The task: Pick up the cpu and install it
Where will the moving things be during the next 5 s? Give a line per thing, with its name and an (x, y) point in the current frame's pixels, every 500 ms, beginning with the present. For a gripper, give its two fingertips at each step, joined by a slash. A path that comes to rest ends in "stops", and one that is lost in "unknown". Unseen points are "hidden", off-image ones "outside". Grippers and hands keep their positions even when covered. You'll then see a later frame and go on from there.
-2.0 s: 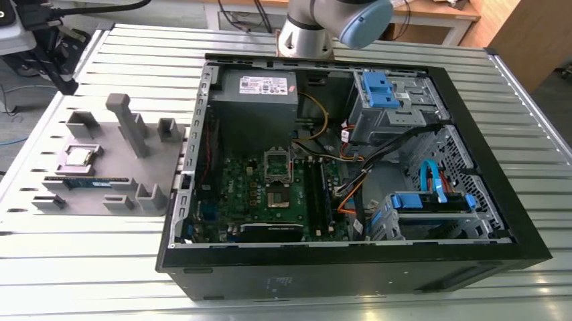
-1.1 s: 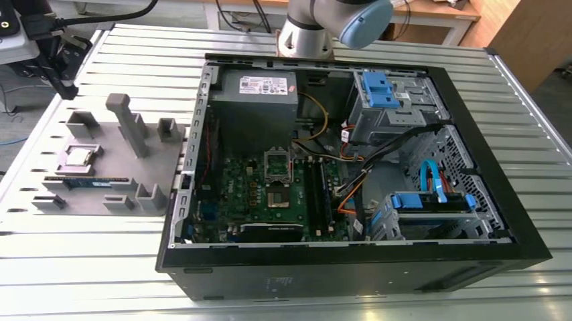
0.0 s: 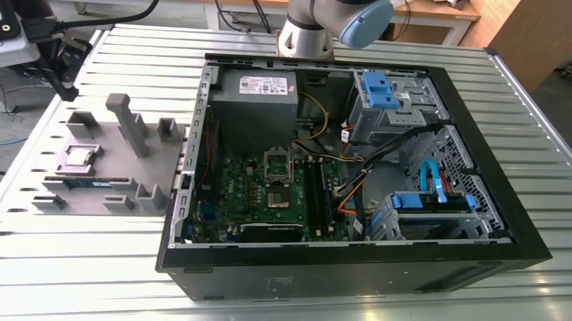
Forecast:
gripper: (77, 106)/(77, 106) (77, 107)/(76, 107) (76, 109)/(76, 109) (76, 110)/(75, 110) (75, 112)/(74, 112) (74, 113)/(74, 113) (73, 113)/(73, 113) (73, 114)/(73, 114) (71, 115)/(71, 115) (70, 118)/(69, 118) (69, 122)/(69, 122)

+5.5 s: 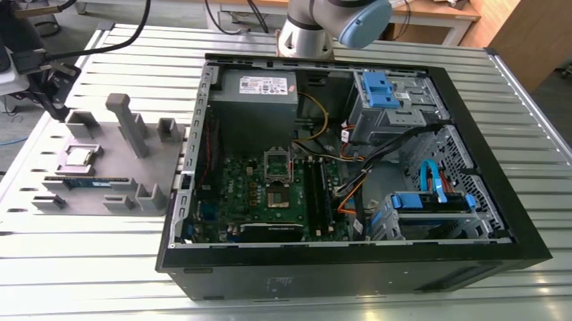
gripper: (69, 125)/(69, 125) (70, 125)/(69, 125) (70, 125)/(69, 125) (70, 126)/(69, 126) (70, 129)/(70, 129) (72, 133)/(72, 133) (74, 136)/(73, 136) (74, 140)/(74, 140) (75, 142)/(74, 142) stops

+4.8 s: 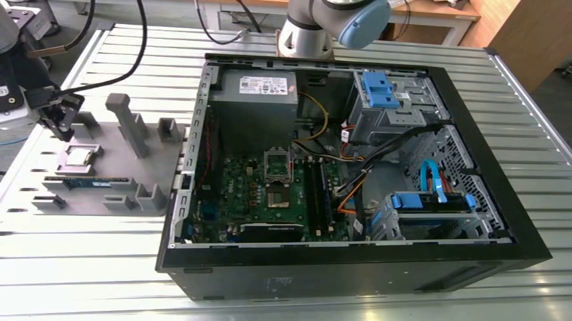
gripper: (75, 145)/(74, 145) (76, 147)/(76, 147) (79, 150)/(78, 150) (81, 153)/(80, 153) (82, 155)/(81, 155) (82, 158)/(82, 158) stops

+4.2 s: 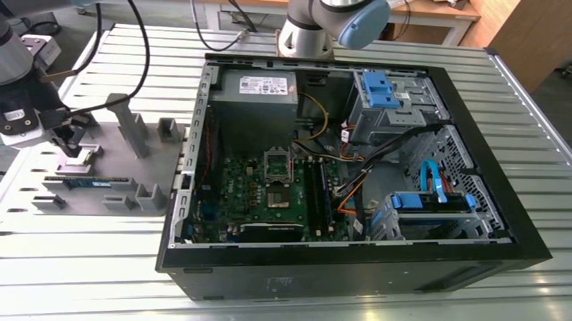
gripper: (83, 161)/(82, 161) (82, 161)/(81, 161) (82, 161)/(81, 161) (82, 162)/(81, 162) (88, 162)/(75, 161) (93, 161)/(69, 161) (96, 161)/(66, 160) (98, 162)/(68, 161) stops

